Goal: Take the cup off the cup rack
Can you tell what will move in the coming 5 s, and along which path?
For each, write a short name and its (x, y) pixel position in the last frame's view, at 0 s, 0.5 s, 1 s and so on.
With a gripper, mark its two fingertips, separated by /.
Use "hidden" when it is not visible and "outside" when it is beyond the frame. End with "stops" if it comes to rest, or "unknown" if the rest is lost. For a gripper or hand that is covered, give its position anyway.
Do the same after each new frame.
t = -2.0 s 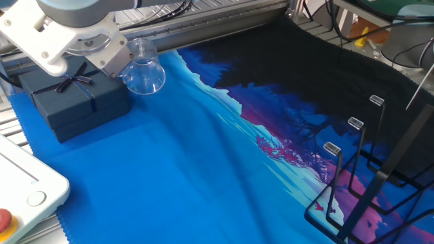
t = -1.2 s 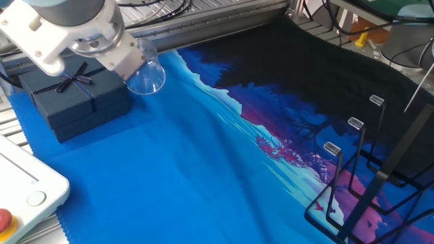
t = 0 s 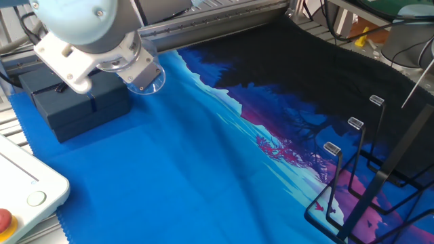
clear plastic cup with handle: (142, 66) (142, 66) (141, 65) (139, 64) (144, 66) (153, 74) (160, 85) stops
robot gripper: (128, 66)/(141, 80) (131, 68)/(142, 79) (134, 70)/(138, 75) (134, 66)/(138, 70) (139, 62)/(144, 67) (146, 60)/(154, 67) (150, 61)/(166, 75) (158, 72)/(174, 87) (164, 75)/(180, 90) (166, 78)/(181, 93) (166, 84)/(179, 97)

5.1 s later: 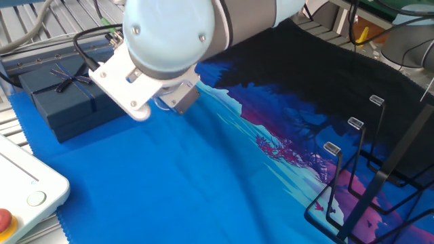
clear plastic cup with handle: (160, 83) (157, 80) (154, 70) (141, 64) (126, 55) (124, 52) (134, 49) (152, 47) (153, 44) (147, 42) (140, 41)
robot gripper: (165, 85)/(178, 98) (164, 83)/(170, 88) (155, 74)/(161, 79) (143, 64)/(148, 69) (127, 42)/(132, 47) (126, 38)/(132, 42) (131, 33)/(136, 37) (142, 29)/(147, 33) (141, 25)/(146, 29) (134, 20)/(139, 24) (123, 15)/(128, 18)

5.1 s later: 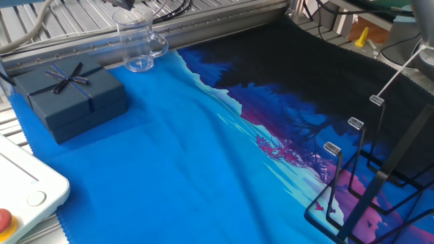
robot gripper: (121, 14)/(126, 17) (112, 12)/(124, 15) (120, 26)/(131, 30) (124, 25)/(134, 29) (126, 24)/(136, 28) (126, 24)/(136, 28) (126, 30)/(137, 34) (133, 36)/(143, 40) (148, 37)/(158, 42) (154, 42)/(165, 47) (157, 47)/(167, 51)

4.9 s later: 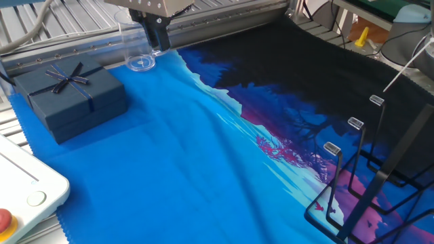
robot gripper: (154, 47)/(164, 52) (177, 52)/(187, 56) (202, 61)/(212, 66) (201, 58)/(213, 63) (202, 51)/(218, 58) (203, 45)/(223, 53) (226, 48)/(248, 57) (258, 55)/(280, 66) (260, 55)/(279, 66) (263, 54)/(277, 62) (264, 54)/(275, 60)

